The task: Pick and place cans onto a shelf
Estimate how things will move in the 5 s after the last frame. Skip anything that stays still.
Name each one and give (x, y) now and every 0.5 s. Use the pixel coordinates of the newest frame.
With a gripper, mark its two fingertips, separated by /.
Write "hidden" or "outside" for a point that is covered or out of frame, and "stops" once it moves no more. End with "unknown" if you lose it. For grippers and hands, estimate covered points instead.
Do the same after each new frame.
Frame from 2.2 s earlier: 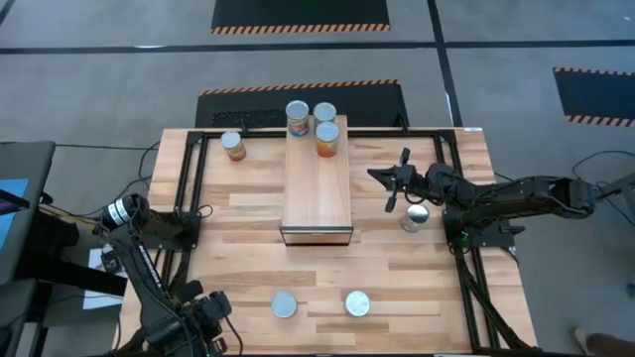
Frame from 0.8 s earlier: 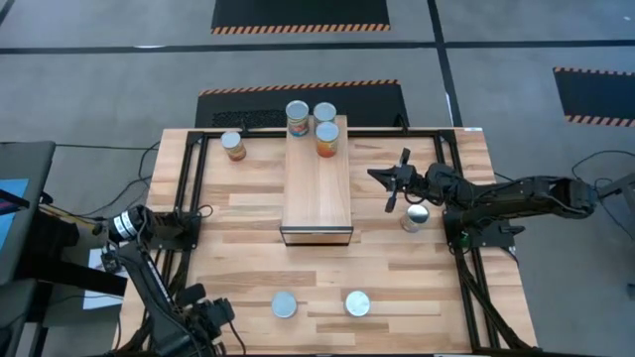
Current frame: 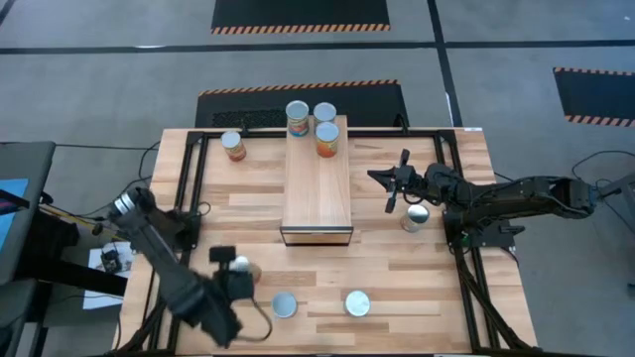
orange-labelled can: (245, 271) (254, 233) (268, 191) (284, 158) (293, 147) (299, 142) stops
robot's left gripper: (239, 281)/(239, 281) (238, 246)/(238, 246) (260, 196)/(260, 196) (277, 158)/(277, 158) (288, 147)/(288, 147) (294, 145)/(294, 145) (295, 142)/(295, 142) stops

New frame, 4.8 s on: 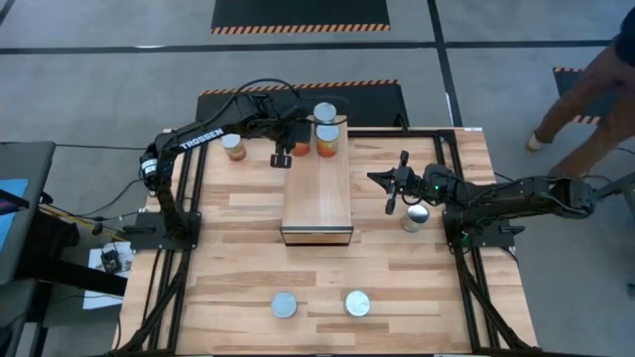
blue-labelled can: (415, 218) (415, 218) (415, 218) (415, 218) (415, 218) hidden hidden (416, 211) (393, 214) hidden hidden
robot's left gripper: (296, 139)/(296, 139) (297, 134)/(296, 141) (300, 146)/(300, 147) (285, 168)/(285, 168) (283, 192)/(283, 192) (278, 195)/(278, 195) stops
robot's right gripper: (367, 174)/(367, 174) (367, 174)/(367, 174) (367, 175)/(367, 174) (367, 175)/(367, 174) (363, 188)/(363, 188) (395, 216)/(395, 215) (407, 219)/(412, 212) (411, 217)/(413, 213) (393, 219)/(393, 219) (353, 179)/(353, 179) (330, 170)/(331, 170)

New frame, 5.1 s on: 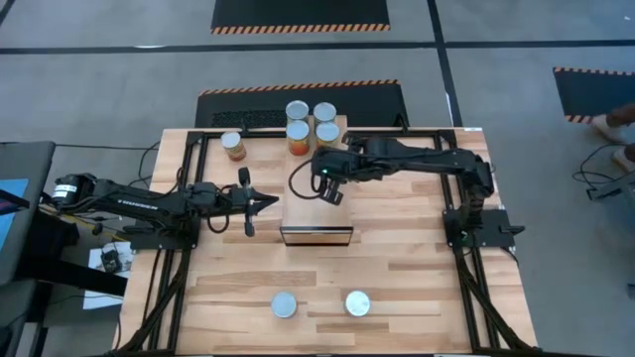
robot's right gripper: (330, 169)/(330, 169) (328, 167)/(329, 165) (322, 165)/(323, 163) (323, 166)/(325, 161) (327, 168)/(329, 163) (332, 174)/(332, 172) (335, 175)/(336, 174) (348, 252)/(348, 252) (366, 312)/(364, 305) (369, 318)/(366, 306) (370, 313)/(369, 306)

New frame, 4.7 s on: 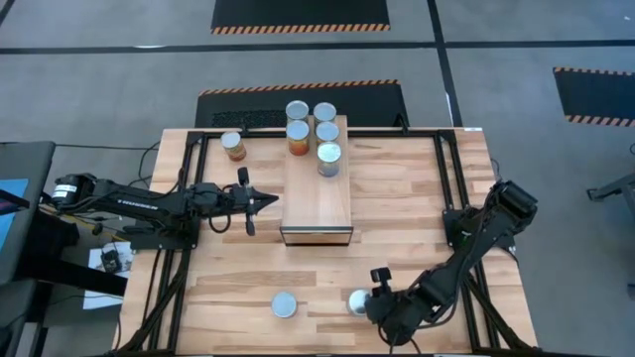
blue-labelled can: (360, 302) (364, 296) (344, 293) (313, 272) (299, 271) stops
robot's left gripper: (279, 198)/(279, 198) (279, 198)/(279, 198) (279, 199)/(279, 200) (279, 200)/(279, 200) (279, 200)/(279, 200) (279, 200)/(279, 200) (279, 200)/(279, 200) (278, 207)/(278, 207) (280, 253)/(280, 253) (298, 275)/(297, 281) (302, 277)/(301, 284)
robot's right gripper: (370, 317)/(367, 305) (369, 309)/(368, 308) (350, 300)/(350, 300) (316, 282)/(316, 282) (302, 279)/(302, 278) (302, 280)/(300, 273) (336, 277)/(336, 276) (349, 254)/(349, 253) (361, 216)/(361, 215) stops

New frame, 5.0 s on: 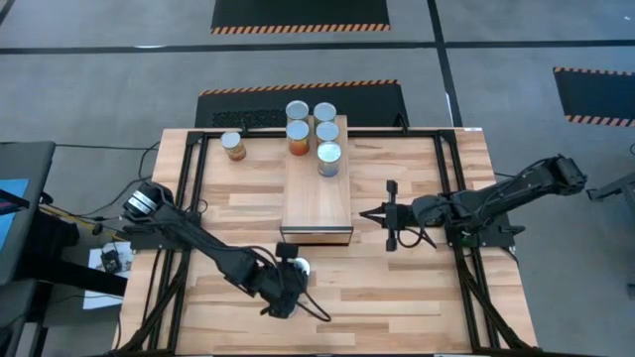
blue-labelled can: (299, 272) (299, 272) (300, 272) (301, 274) (299, 253) (295, 205) (297, 173) (298, 162) stops
robot's left gripper: (302, 277)/(301, 284) (299, 275)/(298, 281) (300, 274)/(299, 280) (300, 286)/(300, 286) (293, 276)/(293, 276) (295, 198)/(295, 198) (295, 172)/(295, 172) (297, 165)/(297, 165) (297, 161)/(297, 161) stops

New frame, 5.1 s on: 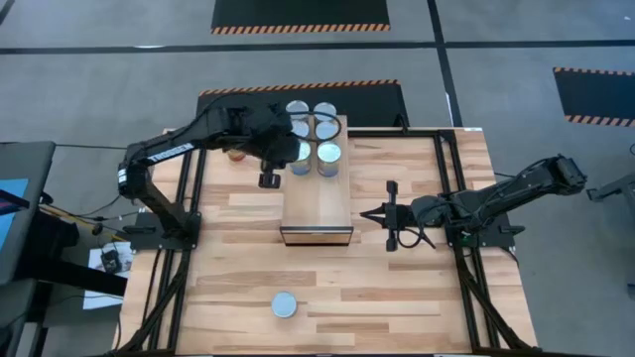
red and yellow can: (233, 146) (233, 146) (233, 146) hidden (233, 146) (233, 146) (233, 146) (233, 146) (231, 147) (224, 157) (230, 184)
robot's left gripper: (294, 158)/(294, 161) (269, 176)/(269, 176) (238, 162)/(238, 162) (237, 146)/(239, 151) (235, 139)/(238, 145) (235, 139)/(239, 145) (235, 139)/(239, 145) (236, 140)/(240, 146) (234, 142)/(234, 142) (223, 159)/(223, 159) (221, 191)/(221, 191)

